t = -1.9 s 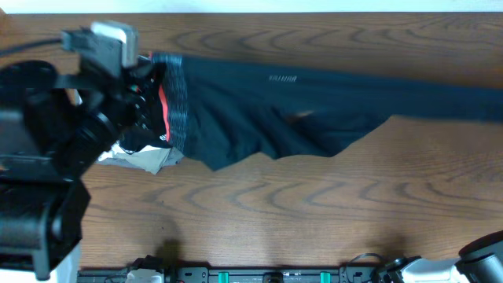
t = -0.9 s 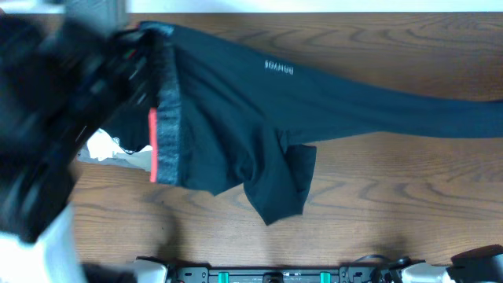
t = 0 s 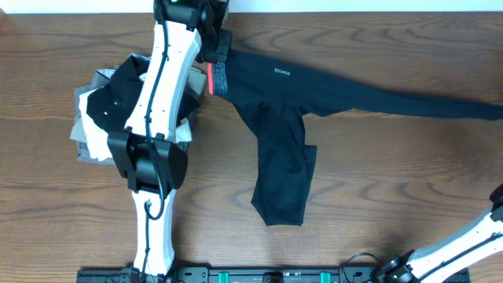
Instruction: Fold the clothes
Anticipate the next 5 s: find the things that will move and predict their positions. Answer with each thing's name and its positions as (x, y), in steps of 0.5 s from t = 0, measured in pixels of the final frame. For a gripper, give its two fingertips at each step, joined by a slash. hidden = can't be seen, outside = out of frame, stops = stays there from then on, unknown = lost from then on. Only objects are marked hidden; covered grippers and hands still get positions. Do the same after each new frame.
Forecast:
robot's left gripper: (210, 53)/(212, 54) (211, 50)/(213, 51) (214, 32)/(218, 33) (226, 30)/(230, 30) (226, 58)/(233, 58) (239, 77)/(246, 78) (238, 90)/(245, 91) (238, 89)/(246, 90) (238, 88)/(246, 90) (238, 86)/(248, 88) (233, 73)/(250, 76)
robot's right gripper: outside outside outside (477, 62)/(477, 62) (472, 73)/(477, 83) (479, 98)/(489, 109) (475, 96)/(475, 96) outside outside (491, 121)/(493, 123) (496, 73)/(498, 80)

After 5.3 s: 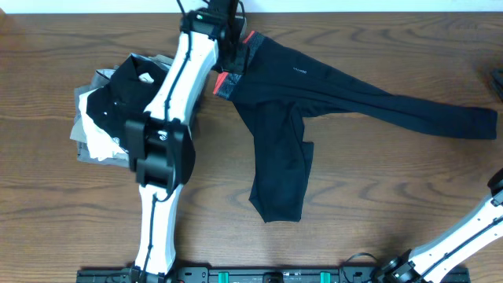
dark leggings with red waistband: (313, 111) (313, 111) (313, 111) (313, 111) (313, 111) (319, 111) (333, 111) (340, 115) stops
robot's left gripper: (224, 62)/(243, 66) (205, 57)/(229, 62) (186, 54)/(215, 60) (186, 53)/(215, 60) (221, 74)/(244, 81) (240, 104)/(259, 112) (240, 107)/(259, 115) (239, 107)/(258, 114) (239, 107)/(258, 115) (237, 99)/(258, 107) (223, 84)/(249, 92)
robot's right gripper: (494, 70)/(495, 79) (383, 77)/(394, 83) (295, 137)/(310, 134) (312, 151)/(316, 150) (313, 151)/(320, 150) (332, 151)/(332, 151) (454, 148)/(454, 148) (501, 192)/outside (470, 171)/(498, 192) (453, 193)/(456, 195) (477, 183)/(478, 185)

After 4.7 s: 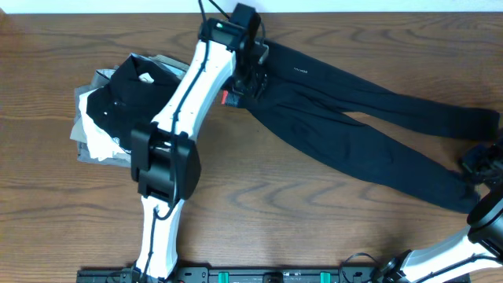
dark leggings with red waistband: (341, 118) (341, 118) (341, 118) (338, 118) (332, 116) (347, 127) stops
robot's left gripper: (234, 87)/(257, 96) (223, 84)/(248, 93) (223, 89)/(243, 98) (226, 97)/(227, 98) (205, 84)/(214, 87) (197, 95)/(222, 103) (235, 142)/(253, 145) (223, 144)/(224, 144) (217, 115)/(235, 120) (239, 134)/(247, 136) (227, 104)/(228, 104)
robot's right gripper: (473, 178)/(473, 178) (466, 180)/(477, 194) (448, 183)/(460, 201) (458, 196)/(458, 196) (500, 190)/(500, 190) outside (501, 178)/outside outside (501, 178)/outside stops

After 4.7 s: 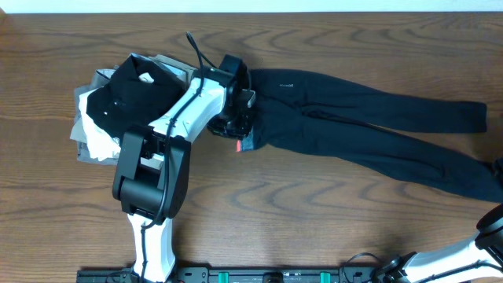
dark leggings with red waistband: (347, 127) (345, 127) (343, 126) (343, 126) (343, 126) (344, 127) (351, 127) (358, 128) stops
robot's left gripper: (240, 139)/(240, 139) (223, 84)/(224, 85) (213, 96)/(224, 100) (203, 129)/(225, 136) (228, 126)/(229, 126) (224, 130)/(231, 132) (220, 137)/(238, 141) (250, 122)/(267, 128) (253, 115)/(264, 119) (250, 117)/(265, 124) (254, 116)/(257, 117)
robot's right gripper: (501, 176)/outside (501, 176)/outside (499, 174)/outside (482, 177)/(496, 197) (466, 178)/(479, 197) (469, 191)/(469, 191) outside stops

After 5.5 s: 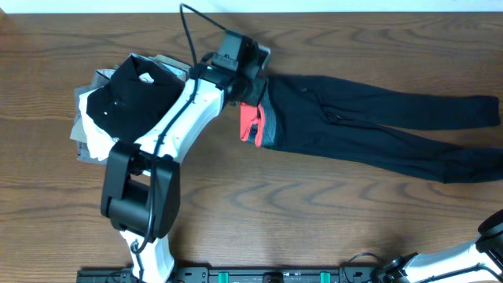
dark leggings with red waistband: (354, 126) (350, 123) (352, 124) (354, 125) (354, 127) (354, 127) (356, 129) (359, 130) stops
robot's left gripper: (256, 86)/(257, 86) (248, 66)/(258, 70) (231, 105)/(255, 111) (244, 134)/(256, 138) (245, 157)/(254, 159) (256, 134)/(265, 139) (252, 135)/(261, 140) (265, 132)/(276, 138) (274, 126)/(285, 133) (282, 133)/(283, 133) (290, 83)/(291, 84)

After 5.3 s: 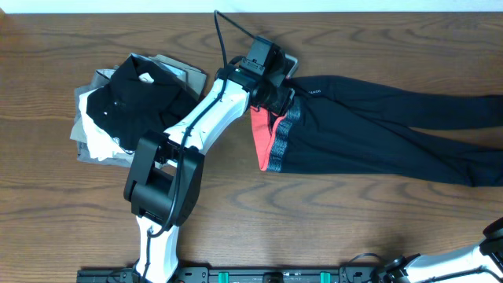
dark leggings with red waistband: (362, 132) (362, 132) (362, 132) (362, 132) (362, 135) (363, 138) (363, 138) (363, 138) (361, 144) (361, 151) (362, 154)
robot's left gripper: (274, 95)/(292, 104) (262, 118)/(284, 127) (277, 117)/(295, 128) (276, 119)/(288, 128) (273, 145)/(274, 145) (274, 135)/(280, 139) (269, 128)/(282, 138) (284, 135)/(285, 136) (265, 168)/(265, 169) (254, 180)/(260, 183) (253, 174)/(268, 180)

